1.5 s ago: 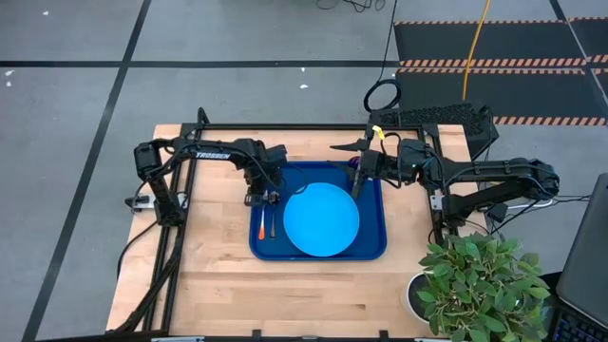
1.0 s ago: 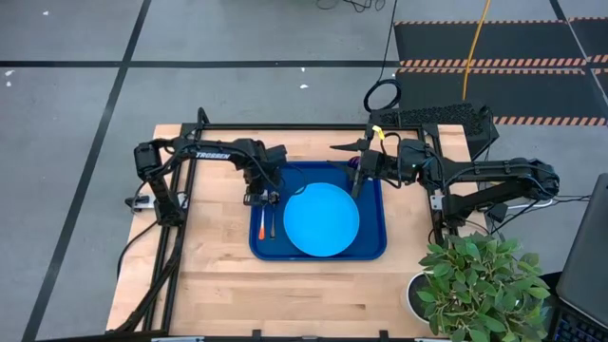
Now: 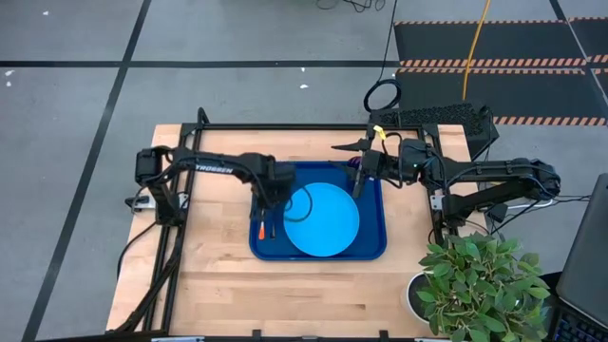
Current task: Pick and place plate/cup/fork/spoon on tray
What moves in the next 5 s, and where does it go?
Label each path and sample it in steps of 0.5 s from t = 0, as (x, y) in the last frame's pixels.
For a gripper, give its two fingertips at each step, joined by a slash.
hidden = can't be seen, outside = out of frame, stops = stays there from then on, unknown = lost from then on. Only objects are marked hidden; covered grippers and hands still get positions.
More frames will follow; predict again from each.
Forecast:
robot's left gripper: (269, 198)/(268, 204) (269, 210)/(267, 215) (271, 211)/(270, 217) (272, 210)/(270, 216) (272, 212)/(271, 218) (273, 218)/(273, 224) (274, 218)/(273, 224) (275, 211)/(273, 216) (272, 183)/(271, 189) (272, 167)/(274, 174) (251, 169)/(252, 176)
robot's right gripper: (330, 159)/(333, 147) (330, 159)/(333, 147) (330, 159)/(333, 147) (330, 159)/(333, 147) (330, 159)/(333, 147) (330, 159)/(333, 147) (330, 159)/(333, 147) (330, 159)/(333, 147) (350, 153)/(355, 142) (363, 166)/(367, 155) (391, 174)/(394, 164)

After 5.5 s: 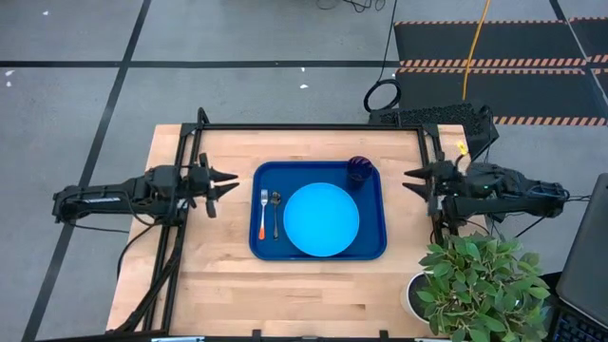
robot's left gripper: (239, 177)/(240, 183) (239, 185)/(240, 192) (242, 190)/(242, 196) stops
robot's right gripper: (401, 184)/(403, 175) (404, 186)/(405, 177) (390, 198)/(390, 188) (383, 202)/(383, 192) stops

